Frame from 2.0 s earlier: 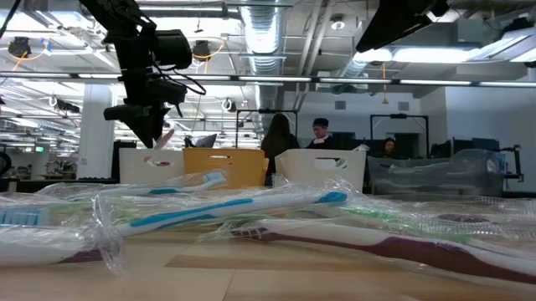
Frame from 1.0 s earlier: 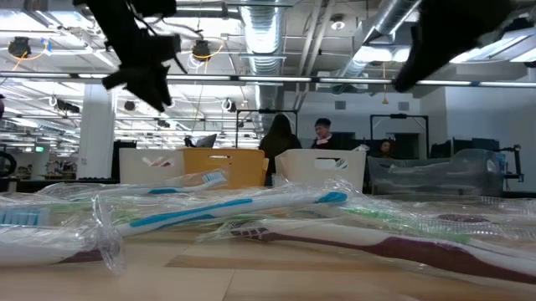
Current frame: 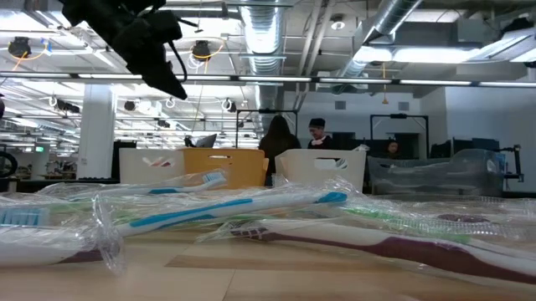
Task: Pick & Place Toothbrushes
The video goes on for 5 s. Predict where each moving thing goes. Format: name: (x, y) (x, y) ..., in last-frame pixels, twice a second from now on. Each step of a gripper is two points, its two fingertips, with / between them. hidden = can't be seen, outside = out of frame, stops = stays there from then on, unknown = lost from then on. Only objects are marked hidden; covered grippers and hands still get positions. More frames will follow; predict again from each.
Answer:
wrapped purple and white toothbrush: hidden hidden hidden hidden hidden hidden (531, 176) (490, 142) (438, 99) (443, 123) (436, 156)
robot's left gripper: (184, 97)/(182, 93) (184, 89)/(179, 83) (185, 88)/(181, 82) (184, 95)/(179, 90) (185, 94)/(180, 89) (185, 94)/(180, 89) (187, 92)/(182, 87) stops
robot's right gripper: outside outside outside outside outside outside outside (487, 96)/(487, 96) (402, 69)/(402, 69) (418, 122)/(418, 122) (414, 164)/(414, 164)

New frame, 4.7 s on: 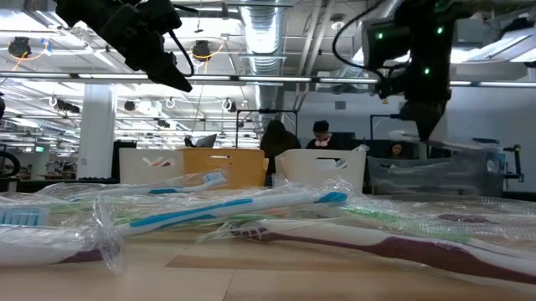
wrapped purple and white toothbrush: (442, 142) (431, 165) (427, 177) stops
robot's left gripper: (189, 90)/(185, 85) (189, 90)/(185, 85) (188, 98)/(183, 94) (188, 98)/(183, 95) (188, 98)/(183, 94) (207, 67)/(197, 60) (225, 127)/(212, 129) (272, 138)/(265, 142) (286, 158)/(285, 161) (279, 178)/(280, 182) (280, 180)/(280, 184)
robot's right gripper: (423, 141)/(423, 141) (417, 176)/(417, 176) (414, 184)/(416, 182) (409, 159)/(414, 153) (388, 90)/(392, 95) (372, 36)/(368, 44) (358, 16)/(354, 26) (353, 21)/(350, 29) stops

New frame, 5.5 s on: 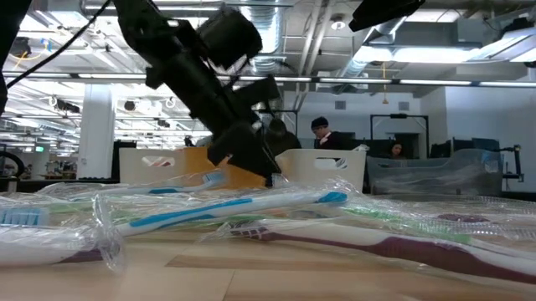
robot's left gripper: (279, 172)/(279, 177) (278, 165)/(277, 170) (283, 179)/(282, 183) (283, 178)/(282, 183) (282, 180)/(281, 185) (280, 181)/(279, 186) (284, 164)/(283, 169) (279, 176)/(279, 181) (278, 180)/(278, 185) (275, 187)/(275, 191) (276, 189)/(276, 189)

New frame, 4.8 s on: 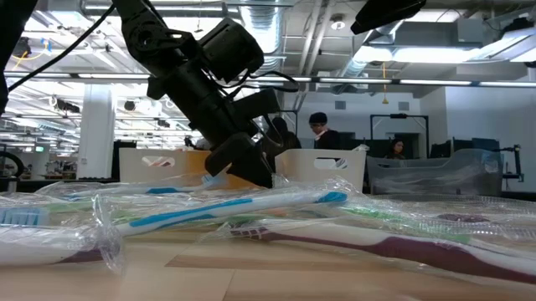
wrapped red toothbrush with yellow bristles: hidden (272, 177) (258, 137) (233, 87) (198, 101) (163, 115) (158, 123) (158, 142) (159, 163) stops
robot's left gripper: (276, 189)/(276, 189) (278, 178)/(278, 178) (280, 137)/(280, 137) (233, 71)/(233, 71) (192, 84)/(192, 84) (171, 113)/(171, 113) (162, 121)/(162, 121) (168, 139)/(168, 139) (168, 131)/(168, 132) (181, 96)/(180, 96) (187, 85)/(181, 86)
robot's right gripper: (358, 24)/(353, 32) (359, 25)/(354, 34) (359, 26)/(355, 34) (360, 25)/(355, 34) (358, 23)/(353, 33) (360, 29)/(355, 37) (348, 41)/(346, 46) (357, 32)/(352, 39) stops

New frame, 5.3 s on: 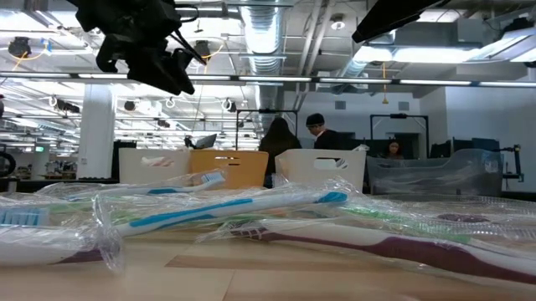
wrapped purple and white toothbrush: hidden hidden hidden hidden hidden hidden hidden hidden (193, 135) (209, 28) (254, 25)
robot's left gripper: (191, 93)/(178, 93) (173, 117)/(156, 107) (150, 169)/(139, 168) (144, 182)/(133, 183) (150, 180)/(139, 180) (153, 196)/(143, 199) (149, 201)/(142, 203) (148, 198)/(148, 199) (156, 147)/(156, 147) (193, 52)/(193, 52) (240, 49)/(239, 49)
robot's right gripper: (359, 34)/(355, 41) (359, 34)/(354, 41) (358, 33)/(355, 41) (358, 34)/(354, 41) (358, 34)/(354, 41) (359, 35)/(355, 42) (352, 25)/(349, 34) (350, 20)/(347, 30) (350, 21)/(348, 31) (339, 24)/(340, 35) (315, 8)/(319, 22)

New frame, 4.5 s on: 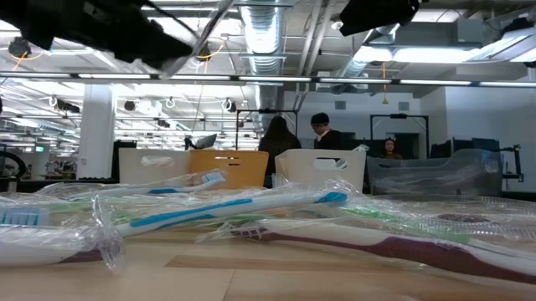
wrapped purple and white toothbrush: (209, 28) (254, 25) (284, 22) (283, 20) (284, 20) (284, 25) (283, 30) (283, 36) (321, 59) (368, 87) (405, 109)
robot's left gripper: (193, 52)/(193, 52) (240, 49)/(239, 49) (272, 53)/(272, 53) (273, 50)/(273, 50) (273, 50)/(273, 50) (273, 50)/(273, 50) (273, 53)/(272, 52) (274, 56)/(273, 54) (264, 87)/(261, 87) (258, 100)/(254, 103) (256, 109)/(253, 112)
robot's right gripper: (339, 24)/(340, 35) (315, 8)/(319, 22) (314, 6)/(318, 19) (274, 1)/(278, 13) (292, 24)/(294, 33) (278, 28)/(284, 39) (273, 17)/(276, 23) (278, 27)/(279, 29) (339, 59)/(341, 59) (400, 91)/(401, 91) (405, 123)/(406, 123)

